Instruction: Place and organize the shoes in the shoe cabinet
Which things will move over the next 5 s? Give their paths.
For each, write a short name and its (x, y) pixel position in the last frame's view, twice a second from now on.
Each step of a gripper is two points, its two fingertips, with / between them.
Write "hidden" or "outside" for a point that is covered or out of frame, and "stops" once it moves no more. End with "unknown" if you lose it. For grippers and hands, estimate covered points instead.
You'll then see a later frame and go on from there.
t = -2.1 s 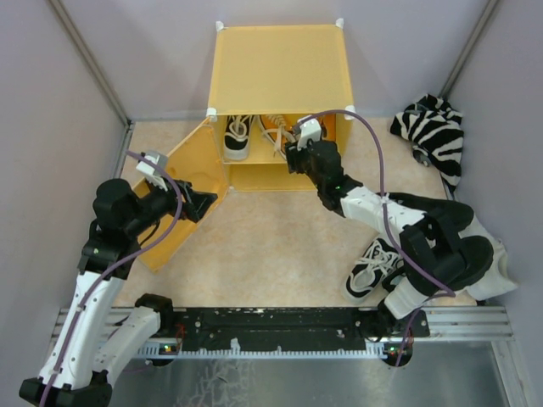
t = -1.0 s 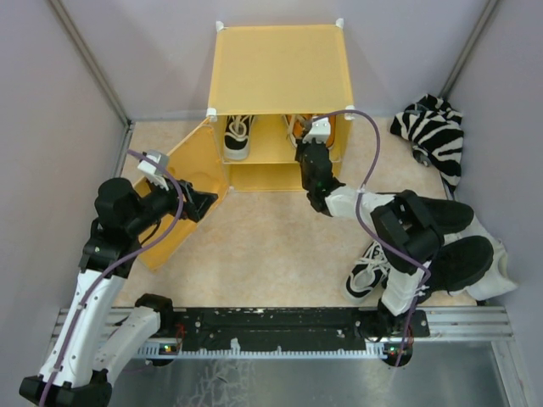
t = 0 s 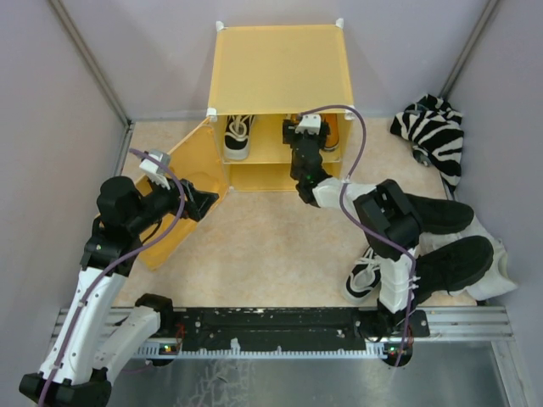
yellow shoe cabinet: (281, 106) (289, 116) (294, 121) stops
orange sneaker: (302, 110) (308, 123) (311, 130) stops
orange sneaker: (328, 124) (336, 141) (339, 150) stops
black-and-white sneaker: (238, 130) (243, 137) (246, 141) stops
black-and-white sneaker: (373, 266) (373, 266) (373, 266) (373, 266) (373, 266) (373, 266) (373, 266) (373, 265) (372, 265) (319, 244) (278, 207)
robot's right gripper: (294, 121)/(317, 123) (292, 153)/(317, 150) (292, 162)/(318, 157) (288, 156)/(314, 146) (290, 167)/(317, 152) (275, 195)/(299, 175) (320, 235)/(349, 234) (335, 274)/(359, 280) (345, 285)/(353, 287) (284, 278)/(285, 278) (266, 243)/(267, 243)

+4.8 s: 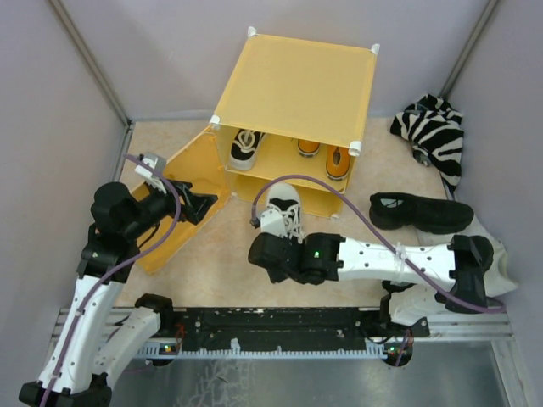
black-and-white sneaker: (284, 227) (267, 167) (272, 154) (271, 150) (272, 149) (272, 148) (271, 148) (271, 148) (274, 147) (286, 142) (285, 142)
robot's right gripper: (271, 265)/(272, 265) (253, 208)/(254, 208) (261, 180)/(262, 180) (257, 173)/(258, 173) (255, 166)/(271, 159) (263, 165)/(285, 157) (261, 158)/(288, 153) (260, 162)/(286, 162) (274, 157)/(278, 157) (282, 151)/(284, 151) (277, 147)/(282, 146)

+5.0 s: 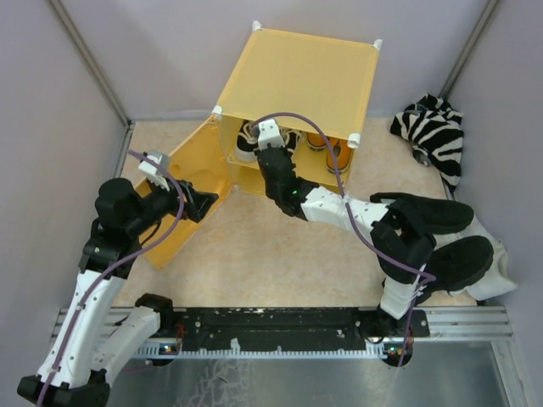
black shoe: (422, 213) (422, 213) (422, 213) (422, 213) (422, 213) (422, 213) (417, 211) (397, 204) (361, 216) (310, 251) (296, 231)
robot's right gripper: (277, 147)/(281, 146) (267, 158)/(290, 151) (289, 189)/(314, 183) (378, 210)/(400, 218) (394, 197)/(412, 208) (405, 201)/(420, 212) (410, 211)/(411, 212) (405, 204)/(406, 204) (375, 214)/(376, 214) (323, 241)/(324, 241) (304, 226)/(305, 226)

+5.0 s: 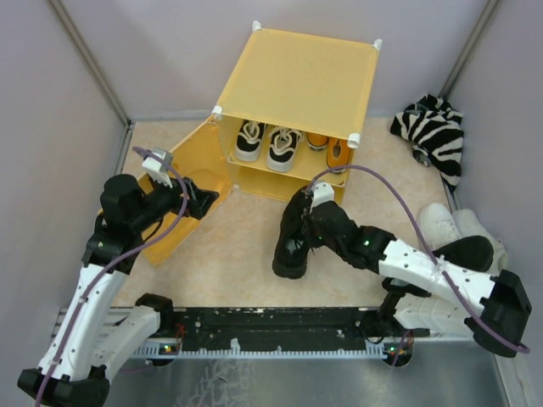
black shoe: (295, 232) (300, 209) (313, 203) (313, 201) (310, 198) (303, 196) (277, 181) (279, 174) stops
robot's right gripper: (304, 228)/(305, 227) (311, 200)/(317, 198) (295, 204)/(319, 195) (296, 221)/(320, 211) (308, 220)/(310, 219) (287, 206)/(289, 205) (267, 187)/(268, 186) (263, 198)/(281, 184) (324, 220)/(354, 219) (371, 242)/(400, 257) (368, 268)/(396, 282)

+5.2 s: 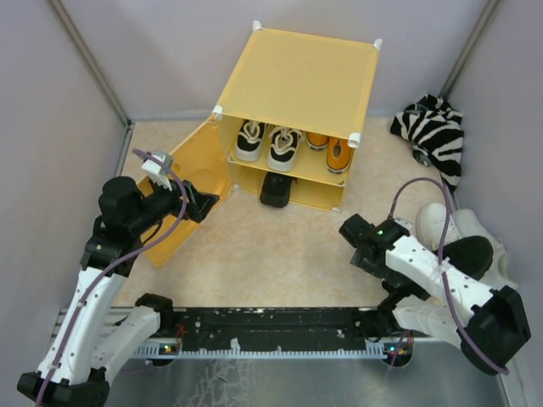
black shoe: (279, 174) (279, 174) (279, 174) (279, 173) (278, 171) (277, 168) (277, 160) stops
black shoe: (441, 269) (431, 265) (385, 255) (318, 239) (303, 220) (291, 202) (302, 185) (305, 184) (307, 183) (309, 177) (311, 173)
robot's right gripper: (366, 266)/(393, 280) (383, 273)/(384, 273) (342, 252)/(343, 252) (284, 265)/(285, 265) (261, 258)/(262, 258) (279, 221)/(280, 220) (293, 201)/(303, 195) (277, 204)/(296, 192) (286, 229)/(304, 220) (300, 210)/(315, 205) (300, 201)/(316, 196)

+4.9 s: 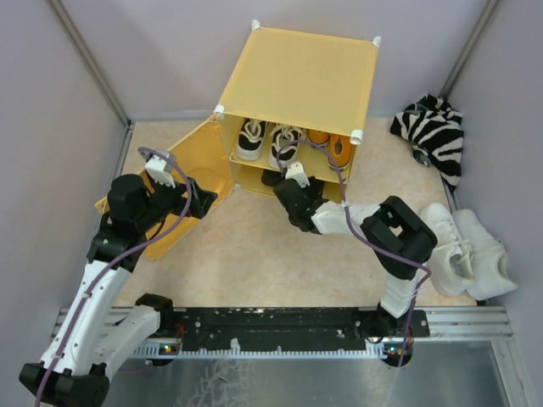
yellow shoe cabinet: (297, 114) (297, 114) (297, 114) (298, 114) (299, 114) (338, 112) stops
yellow cabinet door: (170, 190) (172, 191) (176, 194) (181, 196) (185, 198) (226, 205) (277, 211) (314, 200) (333, 176) (341, 161) (341, 162)
orange sneaker: (321, 122) (321, 122) (321, 122) (321, 122) (323, 122) (351, 118) (354, 117) (354, 117) (354, 117) hidden hidden
orange sneaker: (341, 141) (341, 141) (341, 141) (342, 141) (343, 141) (376, 132) (379, 131) (379, 131) (379, 131) hidden hidden
black-and-white sneaker: (253, 131) (253, 131) (253, 131) (253, 131) (255, 131) (288, 136) (292, 137) (292, 137) (292, 137) hidden hidden
black-and-white sneaker: (286, 140) (286, 140) (286, 140) (287, 140) (288, 140) (324, 139) (327, 139) (327, 139) (327, 139) hidden hidden
black shoe: (279, 159) (279, 159) (280, 159) (280, 159) (282, 159) (310, 159) (313, 159) hidden hidden hidden hidden
black shoe: (311, 173) (311, 173) (311, 173) (312, 173) (313, 173) (344, 167) (348, 166) hidden hidden hidden hidden
robot's left gripper: (190, 186)/(216, 193) (183, 151)/(210, 161) (163, 114)/(195, 114) (169, 146)/(199, 146) (189, 162)/(213, 165) (221, 149)/(229, 159) (207, 168)/(223, 175) (267, 219)/(279, 224) (306, 198)/(320, 202) (312, 174)/(329, 179) (301, 172)/(319, 178)
robot's right gripper: (302, 200)/(317, 195) (279, 218)/(296, 207) (318, 218)/(339, 207) (353, 211)/(378, 203) (359, 215)/(384, 208) (348, 211)/(373, 203) (349, 208)/(375, 201) (351, 179)/(381, 176) (342, 160)/(377, 156) (318, 175)/(353, 169) (328, 175)/(361, 174)

